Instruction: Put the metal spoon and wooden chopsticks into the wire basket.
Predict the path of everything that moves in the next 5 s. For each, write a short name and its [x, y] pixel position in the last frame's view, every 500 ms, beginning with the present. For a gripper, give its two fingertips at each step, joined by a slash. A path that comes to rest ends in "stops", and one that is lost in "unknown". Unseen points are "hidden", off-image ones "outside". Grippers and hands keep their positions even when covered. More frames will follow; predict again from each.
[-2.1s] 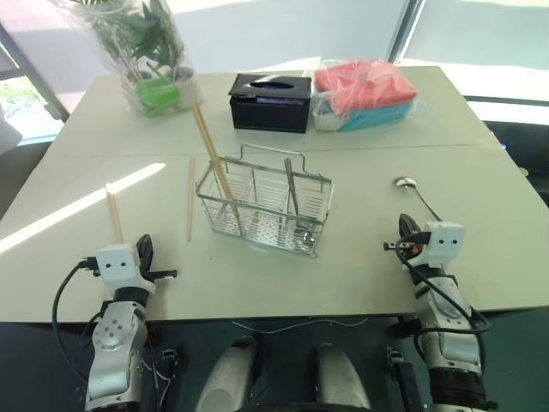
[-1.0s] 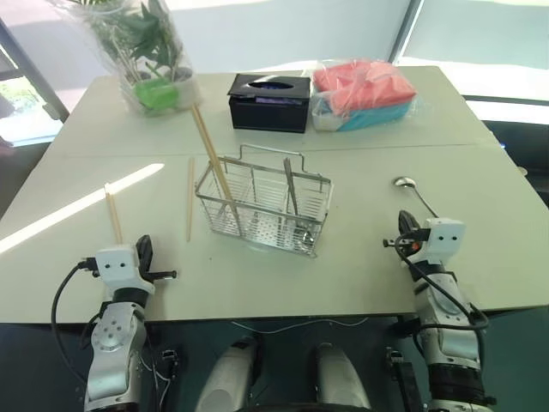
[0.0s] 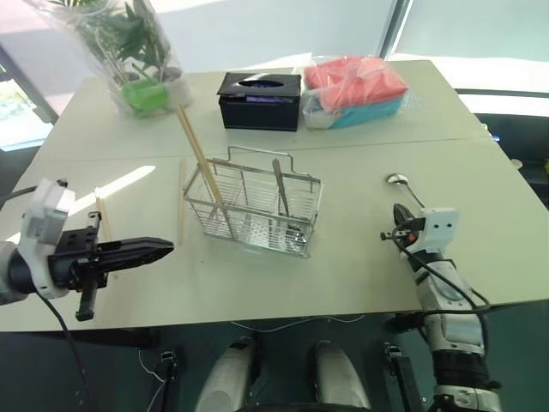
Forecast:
metal spoon: [417, 201] [417, 201] [417, 201] [417, 201] [417, 201] [417, 201] [428, 187] [440, 150] [422, 131] [393, 134] [348, 158]
left gripper: [173, 245]/[173, 247] [189, 239]/[189, 242] [198, 239]/[198, 243] [199, 233]/[200, 236] [196, 227]/[197, 230] [193, 226]/[194, 229] [193, 220]/[194, 224] [199, 223]/[199, 225] [208, 221]/[209, 224] [219, 217]/[219, 220] [220, 210]/[221, 214]
right gripper: [395, 204]/[398, 203] [389, 191]/[427, 169] [413, 201]/[440, 182] [397, 207]/[421, 193] [401, 208]/[421, 196] [411, 204]/[413, 202] [427, 191]/[428, 188] [445, 154]/[446, 149] [428, 133]/[428, 125] [399, 132]/[397, 124] [353, 156]/[350, 148]

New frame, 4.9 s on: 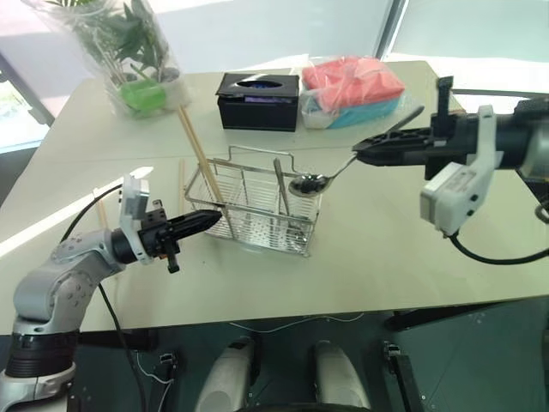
metal spoon: [351, 159] [338, 157] [332, 157] [325, 165] [301, 199] [299, 205] [299, 205] [299, 205] [299, 205] [300, 205] [307, 206]
left gripper: [221, 212]/[222, 215] [216, 204]/[217, 208] [214, 196]/[216, 199] [211, 188]/[213, 191] [208, 184]/[209, 188] [197, 183]/[199, 186] [182, 183]/[184, 185] [166, 184]/[167, 186] [151, 193]/[154, 195] [148, 202]/[153, 204] [145, 199]/[162, 198]
right gripper: [356, 156]/[353, 148] [341, 153]/[338, 148] [333, 153]/[329, 148] [326, 160]/[323, 156] [325, 173]/[308, 147] [347, 152]/[334, 128] [387, 119]/[383, 106] [422, 100]/[426, 97] [419, 145]/[422, 141] [396, 171]/[396, 168] [384, 144]/[385, 140]

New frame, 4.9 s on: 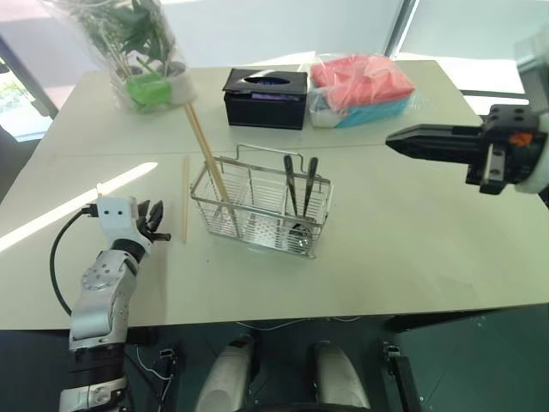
wooden chopstick: [185, 199] [190, 197] [190, 197] [190, 197] [183, 196] [168, 172] [151, 104] [179, 76] [212, 70] [230, 100] [246, 146]
left gripper: [148, 201]/[161, 201] [133, 191]/[166, 189] [150, 191]/[181, 192] [165, 195]/[196, 197] [174, 200]/[189, 201] [166, 181]/[171, 181] [151, 117]/[155, 117] [179, 78]/[183, 79] [212, 79]/[216, 82] [226, 132]/[232, 136] [220, 137]/[236, 149]
right gripper: [386, 143]/[387, 139] [375, 146]/[377, 142] [369, 144]/[371, 139] [365, 142]/[367, 138] [367, 139]/[369, 135] [370, 140]/[372, 136] [368, 142]/[370, 139] stops

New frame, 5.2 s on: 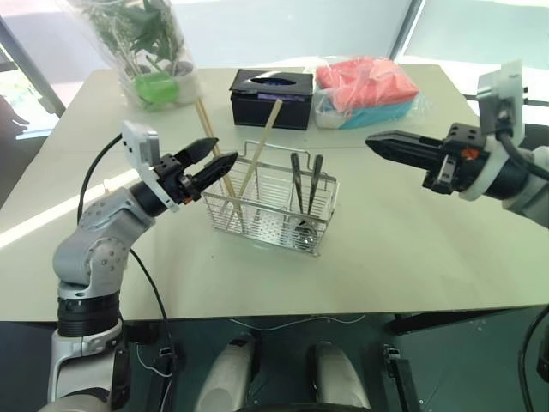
wooden chopstick: [116, 226] [116, 226] [116, 226] hidden hidden [138, 213] [141, 213] [139, 214] [136, 216] [132, 196] [162, 80]
left gripper: [218, 139]/[238, 154] [151, 101]/[177, 109] [100, 180]/[130, 177] [103, 211]/[135, 209] [97, 207]/[126, 205] [90, 203]/[118, 200] [108, 210]/[135, 206] [120, 220]/[148, 216] [127, 228]/[149, 224] [133, 207]/[137, 206] [162, 94]/[167, 94]
right gripper: [365, 142]/[367, 139] [365, 142]/[366, 139] [360, 156]/[361, 151] [354, 166]/[356, 161] [357, 166]/[358, 161] [359, 165]/[361, 160] [361, 163]/[363, 158] [362, 162]/[364, 156] [362, 160]/[364, 155] [362, 157]/[364, 153] [358, 160]/[360, 156]

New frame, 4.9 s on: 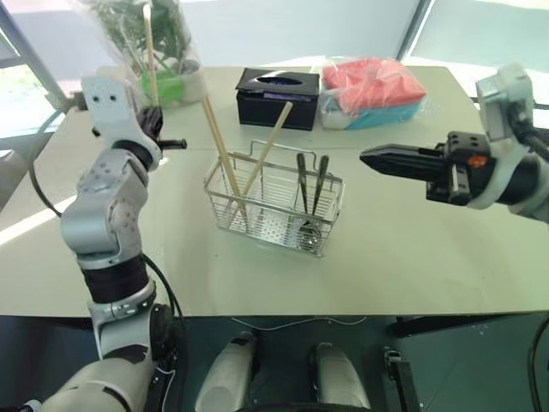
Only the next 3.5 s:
wooden chopstick: [154, 89] [194, 41] [202, 64] [219, 86] [246, 90] [244, 98] [254, 137] [260, 161]
left gripper: [154, 108]/[159, 108] [195, 35]/[199, 37] [202, 65]/[207, 67] [219, 101]/[223, 104] [243, 107]/[247, 110] [239, 123]/[244, 125] [186, 69]/[210, 73] [131, 39]/[170, 42]
right gripper: [359, 158]/[361, 154] [353, 169]/[355, 165] [344, 169]/[346, 165] [339, 159]/[341, 154] [341, 154]/[343, 150] [344, 153]/[346, 148] [344, 150]/[346, 146] [350, 145]/[352, 141]

